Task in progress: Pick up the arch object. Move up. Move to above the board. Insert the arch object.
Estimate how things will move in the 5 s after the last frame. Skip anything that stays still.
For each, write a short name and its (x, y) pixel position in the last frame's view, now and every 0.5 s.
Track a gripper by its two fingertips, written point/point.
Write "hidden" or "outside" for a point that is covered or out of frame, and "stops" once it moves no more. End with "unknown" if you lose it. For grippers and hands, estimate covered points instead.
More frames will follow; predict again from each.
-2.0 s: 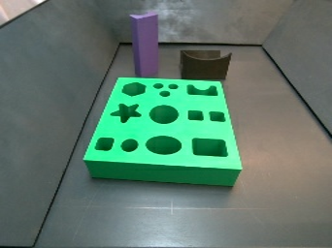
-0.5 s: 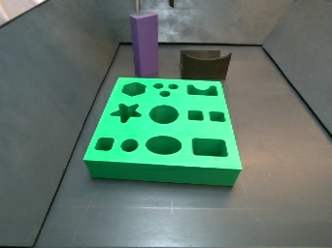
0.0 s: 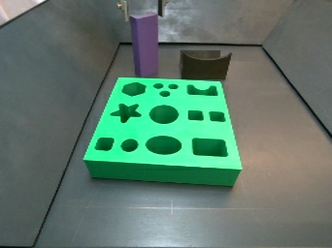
purple arch block: (145, 45) (145, 44) (145, 44) (145, 40) (145, 33) (145, 26) (145, 16) (146, 7) (148, 2) (152, 0) (153, 0)
gripper: (160, 17)/(130, 21) (159, 30)/(130, 35) (153, 31)/(140, 33) (152, 31)/(139, 33) (155, 27)/(142, 30) (153, 9)/(139, 11) outside outside outside outside outside

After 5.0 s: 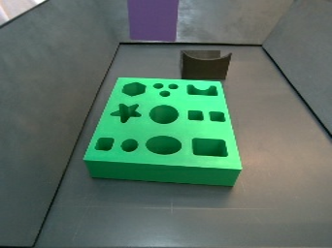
purple arch block: (153, 0) (152, 0) (151, 0) (151, 0) (156, 10) (168, 22) (179, 26) (188, 27) (197, 38) (212, 48) (214, 52)
gripper: outside outside outside outside outside outside (195, 4)/(172, 2) (205, 7)/(181, 5) (210, 26)/(189, 25) (225, 33)/(204, 33) (227, 37)/(206, 38)

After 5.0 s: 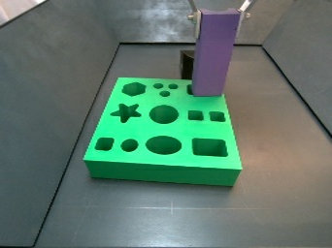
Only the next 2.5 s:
purple arch block: (214, 52) (211, 52) (209, 52) (209, 52) (210, 56) (210, 64)
gripper: (227, 37)/(206, 38) (224, 38)/(203, 38) (223, 38)/(202, 38) (223, 38)/(202, 38) (223, 47)/(202, 47) (219, 62)/(200, 61)

